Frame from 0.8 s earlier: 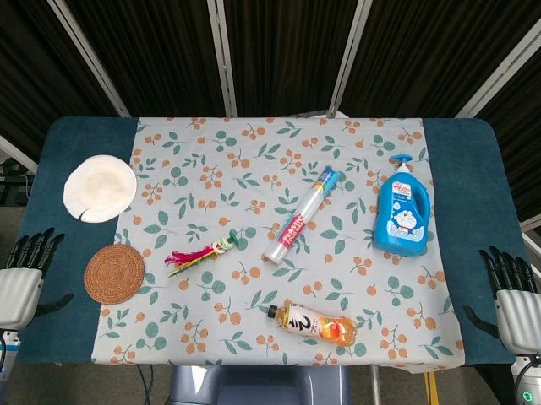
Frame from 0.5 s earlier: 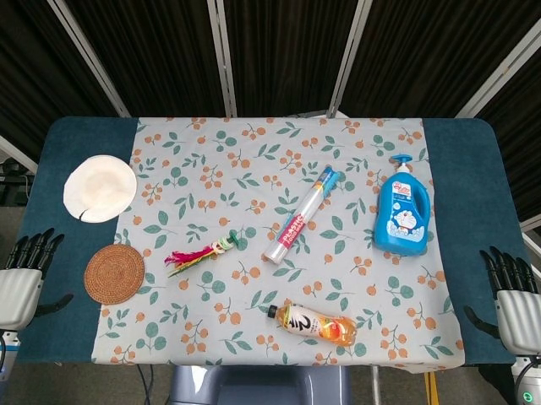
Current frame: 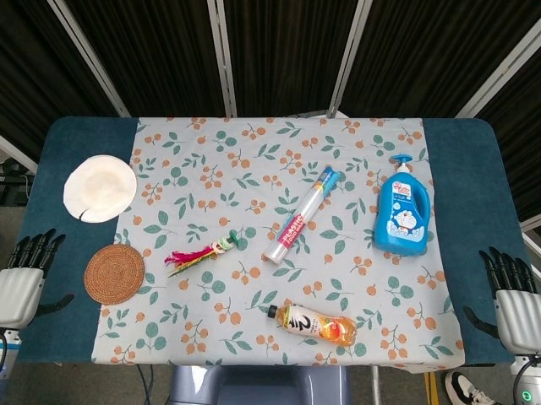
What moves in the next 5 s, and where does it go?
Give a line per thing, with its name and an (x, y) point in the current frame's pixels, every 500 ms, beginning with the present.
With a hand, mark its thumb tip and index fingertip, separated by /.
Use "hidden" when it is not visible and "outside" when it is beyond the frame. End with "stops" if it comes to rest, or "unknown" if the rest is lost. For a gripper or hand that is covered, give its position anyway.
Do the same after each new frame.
colorful feather shuttlecock: (202, 254) (202, 254) (202, 254) (202, 254) (202, 254) (202, 254) (202, 254) (203, 255) (203, 255) (206, 252) (209, 244)
left robot hand: (74, 296)/(65, 235) (86, 274)/(83, 242) (111, 260)/(111, 247) (146, 259)/(145, 250) (160, 262)/(160, 253) (163, 266)/(163, 256) (167, 263)/(167, 256) (170, 264)/(170, 258) (172, 263)/(172, 258) (174, 256)/(175, 251) (182, 237)/(183, 233)

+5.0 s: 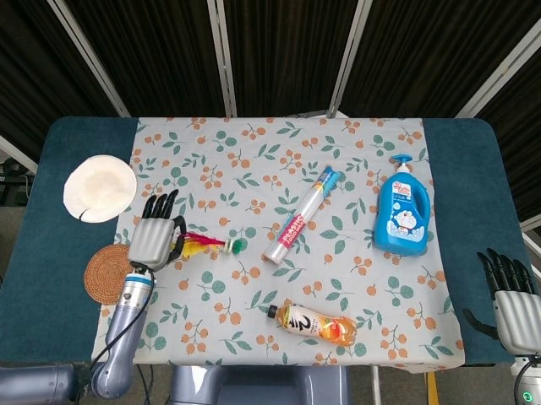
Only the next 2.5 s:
colorful feather shuttlecock: (209, 244) (194, 246) (194, 246) (195, 250) (197, 253) (200, 258)
left robot hand: (182, 237)/(183, 233) (182, 235)/(184, 230) (183, 234)/(186, 229) (188, 240)/(194, 218) (189, 246)/(196, 209) (175, 250)/(180, 206)

